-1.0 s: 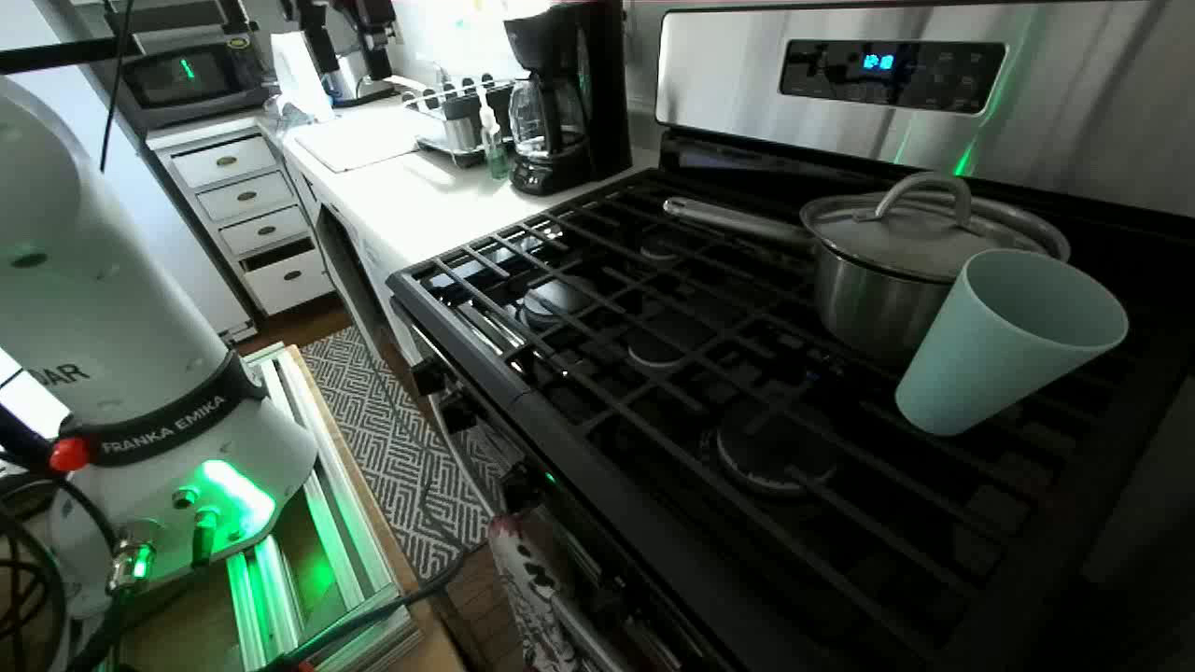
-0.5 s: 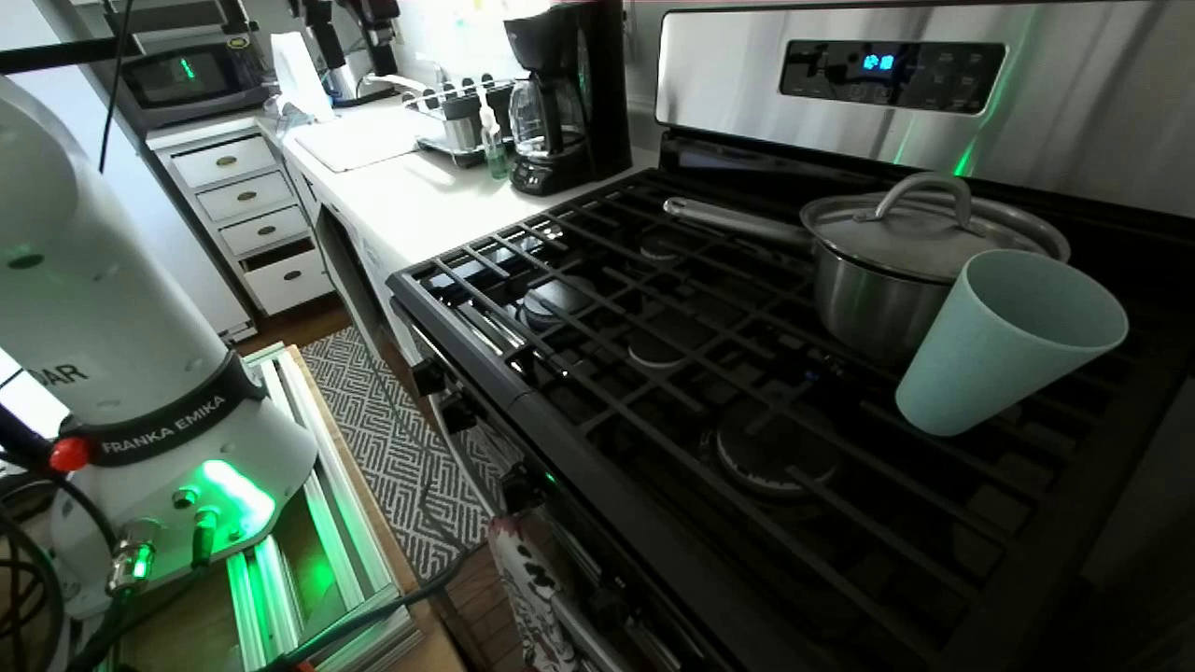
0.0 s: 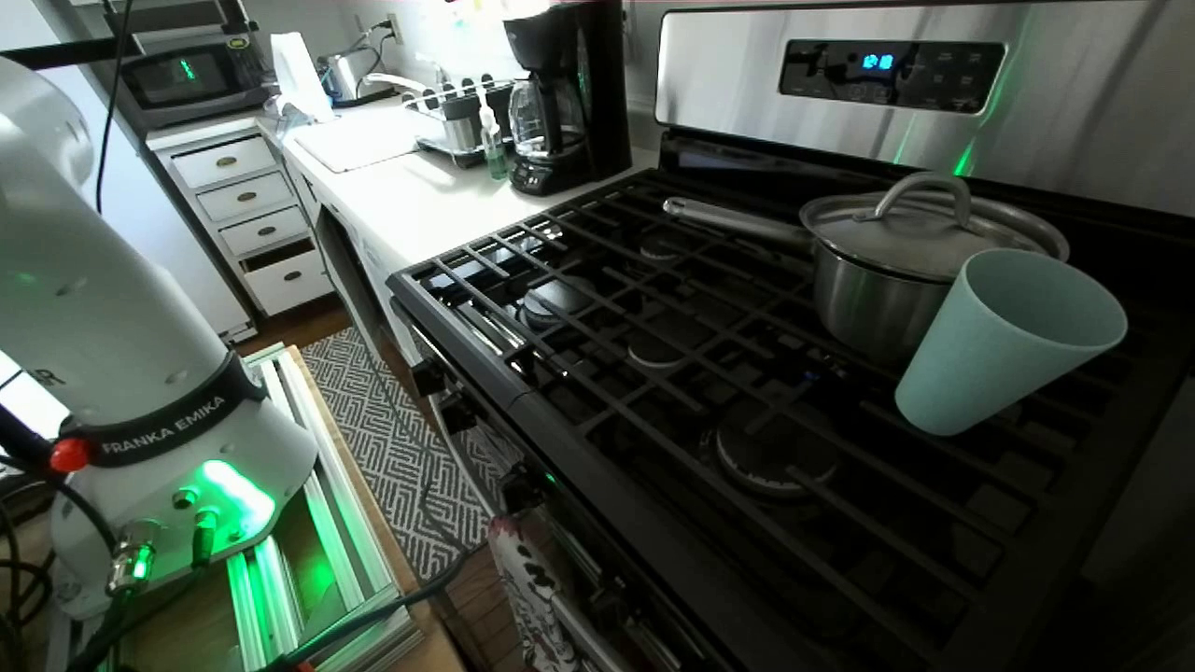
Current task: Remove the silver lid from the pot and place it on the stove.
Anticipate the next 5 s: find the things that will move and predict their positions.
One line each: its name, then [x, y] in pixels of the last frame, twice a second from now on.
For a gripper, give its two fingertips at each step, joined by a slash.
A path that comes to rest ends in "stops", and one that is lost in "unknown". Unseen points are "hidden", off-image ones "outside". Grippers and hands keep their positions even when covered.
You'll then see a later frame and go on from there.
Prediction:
silver pot lid: [930, 231] [930, 231] [930, 231] [930, 231] [930, 231] [930, 231] [930, 231] [930, 231] [930, 231] [902, 229] [894, 172]
mint green plastic cup: [1008, 338] [1008, 338] [1008, 338] [1008, 338] [1008, 338] [1008, 338] [1008, 338] [1008, 338] [1008, 338] [1033, 350] [1074, 430]
gripper: [459, 0]/outside [520, 23]/outside [705, 13]/outside [852, 37]/outside [844, 89]/[818, 32] [932, 188]/[902, 130] [964, 199]/[930, 140] [936, 217]/[898, 170] [955, 218]/[932, 197] [925, 206]/[917, 200] [923, 149]/[915, 143]

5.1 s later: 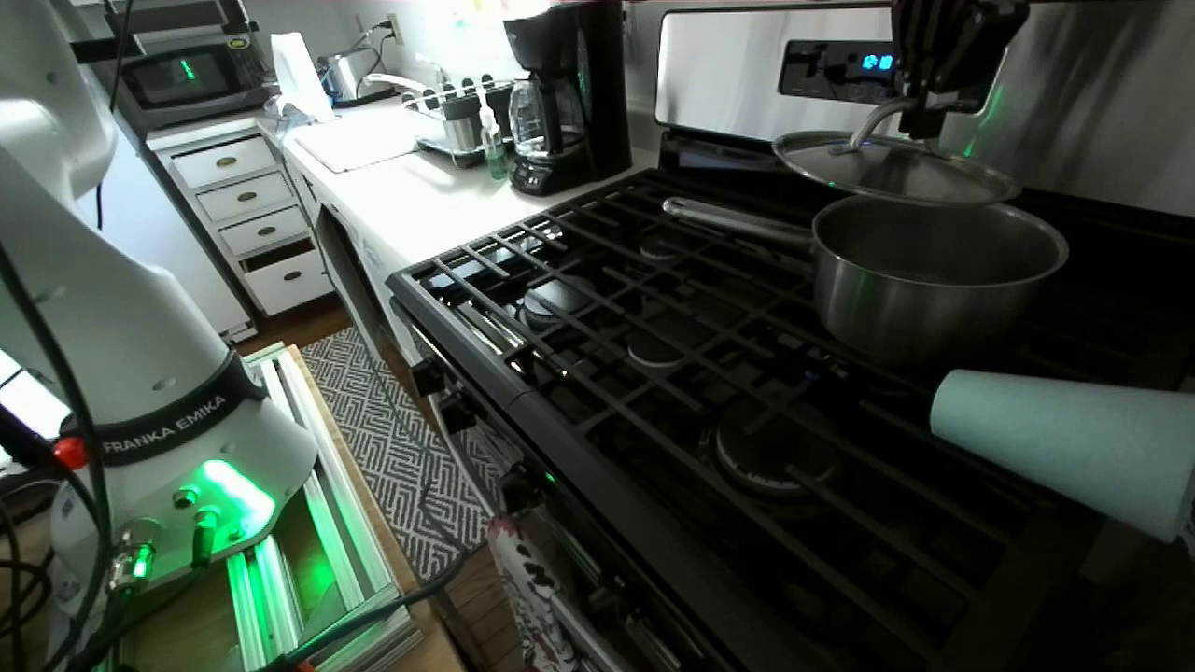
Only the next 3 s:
silver pot lid: [894, 162] [844, 141] [762, 147] [694, 156] [665, 179] [673, 223] [676, 237]
gripper: [921, 139]/[913, 134] [867, 115]/[860, 111] [780, 123]/[773, 119] [701, 131]/[693, 129] [675, 160]/[667, 158] [684, 208]/[674, 205] [682, 192]/[648, 178]

